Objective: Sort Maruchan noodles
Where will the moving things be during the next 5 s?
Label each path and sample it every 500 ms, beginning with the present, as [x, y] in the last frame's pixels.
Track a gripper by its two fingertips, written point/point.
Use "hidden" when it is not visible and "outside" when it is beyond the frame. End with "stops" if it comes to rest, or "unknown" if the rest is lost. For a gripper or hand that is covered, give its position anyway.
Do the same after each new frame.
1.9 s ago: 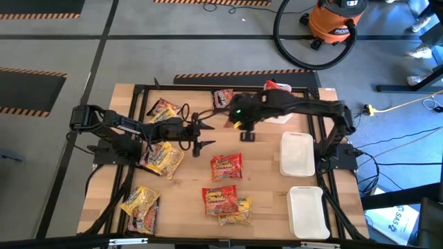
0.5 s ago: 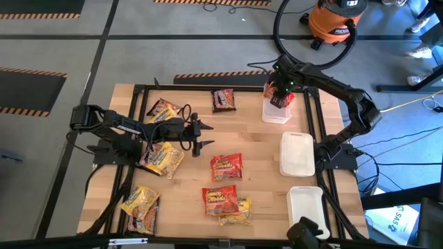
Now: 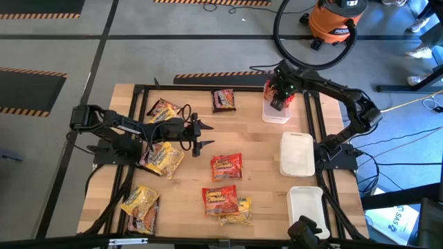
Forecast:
red noodle packet: [279, 95] [280, 98] [281, 99] [284, 101] [286, 101] [287, 100] [287, 99] [287, 99] [287, 99] [287, 99] [285, 102]
white plastic container: [278, 104] [279, 104] [282, 104] [284, 104] [285, 104] [286, 104] [287, 104] [287, 104] [288, 104] [288, 104] [286, 108]
red noodle packet: [275, 96] [276, 96] [278, 96] [280, 97] [281, 97] [282, 97] [283, 96] [283, 96] [284, 96] [284, 96] hidden
robot's right gripper: [274, 99]/[276, 96] [276, 102]/[277, 98] [277, 104]/[279, 99] [278, 103]/[281, 94] [282, 100]/[286, 91] [282, 102]/[285, 92] [287, 114]/[292, 108] [288, 117]/[292, 111] [285, 120]/[288, 114] [283, 120]/[283, 118] [277, 121]/[277, 121]

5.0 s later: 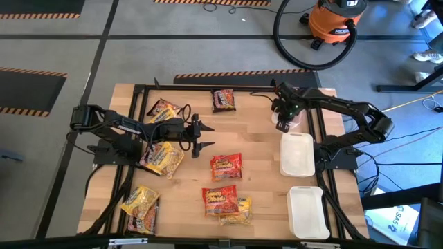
red noodle packet: [285, 102] [274, 107] [264, 113] [261, 116] [261, 117] [262, 117] [261, 116] [257, 114] [258, 120] stops
white plastic container: [286, 108] [273, 113] [264, 120] [261, 121] [261, 121] [262, 121] [260, 120] [258, 117] [257, 122] stops
red noodle packet: hidden [272, 104] [262, 111] [259, 113] [258, 114] [259, 114] [258, 114] [254, 113] [255, 117] stops
robot's left gripper: [215, 131]/[215, 143] [214, 129]/[215, 141] [223, 127]/[225, 138] [236, 122]/[239, 132] [250, 128]/[250, 139] [253, 130]/[251, 139] [251, 133]/[251, 137] [250, 136]/[250, 136] [246, 141]/[246, 141] stops
robot's right gripper: [277, 121]/[277, 121] [263, 127]/[263, 127] [251, 135]/[251, 135] [259, 133]/[260, 125] [271, 118]/[274, 110] [267, 120]/[270, 112] [266, 121]/[269, 114] [261, 115]/[268, 104] [262, 112]/[268, 103] [256, 115]/[262, 106] [258, 113]/[259, 110]

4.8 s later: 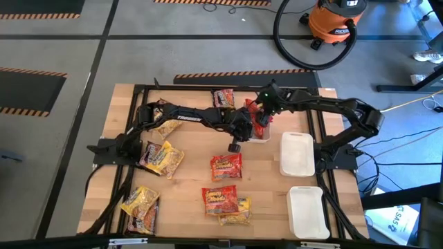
robot's right gripper: [257, 115]/[260, 108] [259, 110]/[259, 109] [261, 105]/[261, 104] [260, 103]/[260, 103] [262, 104]/[262, 104] [263, 104]/[263, 104] [261, 106]/[261, 105] [260, 109]/[260, 108] [260, 111]/[260, 106] [264, 107]/[266, 98] [261, 120]/[265, 114]

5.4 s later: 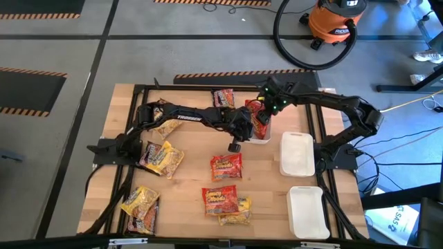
red noodle packet: [258, 119] [258, 118] [258, 117] [260, 112] [261, 109] [262, 109] [261, 110] [260, 112] stops
robot's left gripper: [247, 141]/[247, 142] [248, 141]/[248, 141] [248, 141]/[248, 141] [248, 141]/[248, 141] [248, 141]/[248, 141] [248, 141]/[248, 142] [248, 141]/[248, 142] [248, 141]/[248, 141] [248, 141]/[248, 142] [248, 137]/[246, 142] [235, 132]/[234, 138]
robot's right gripper: [257, 120]/[262, 114] [254, 123]/[260, 118] [256, 122]/[257, 121] [260, 112]/[260, 112] [260, 107]/[260, 107] [259, 111]/[259, 111] [259, 114]/[259, 114] [256, 117]/[256, 117] [255, 117]/[255, 116] [260, 119]/[261, 109] [266, 125]/[268, 113]

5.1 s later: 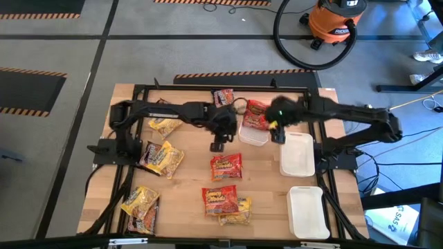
red noodle packet: [226, 167] [226, 167] [226, 167] [226, 167] [227, 167] [227, 167] [226, 168] [225, 166] [227, 158] [227, 155] [224, 152]
robot's left gripper: [229, 135]/[228, 141] [208, 150]/[208, 156] [205, 155]/[206, 161] [207, 161]/[209, 168] [212, 166]/[213, 172] [216, 166]/[216, 173] [221, 167]/[221, 174] [210, 160]/[211, 167] [214, 156]/[213, 164] [215, 151]/[213, 161] [214, 148]/[213, 159]
robot's right gripper: [266, 131]/[268, 119] [250, 162]/[251, 149] [245, 175]/[248, 165] [244, 175]/[248, 165] [240, 169]/[245, 163] [231, 172]/[235, 165] [229, 173]/[231, 164] [229, 169]/[230, 165] [232, 161]/[232, 156] [231, 159]/[232, 155] [229, 158]/[230, 153]

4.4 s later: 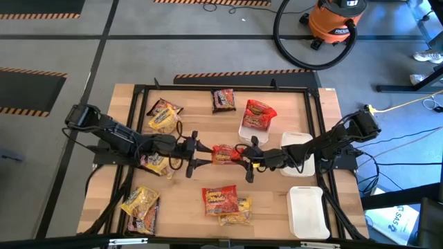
red noodle packet: [227, 155] [225, 153] [222, 151] [221, 149] [220, 149] [220, 149] [220, 150] [221, 150] [220, 149] [225, 144] [236, 130]
robot's left gripper: [214, 152]/[214, 161] [214, 150]/[213, 162] [206, 140]/[206, 151] [212, 147]/[212, 158] [219, 149]/[218, 158] [217, 151]/[217, 157] [218, 152]/[218, 157] [219, 150]/[219, 156] [219, 150]/[219, 156] [219, 145]/[219, 155] [219, 146]/[219, 156]
robot's right gripper: [231, 160]/[232, 155] [230, 158]/[230, 153] [229, 156]/[230, 152] [225, 156]/[226, 151] [224, 157]/[224, 151] [230, 161]/[232, 148] [234, 157]/[235, 140] [221, 155]/[222, 139] [219, 157]/[220, 143] [220, 151]/[220, 147] [237, 134]/[238, 130]

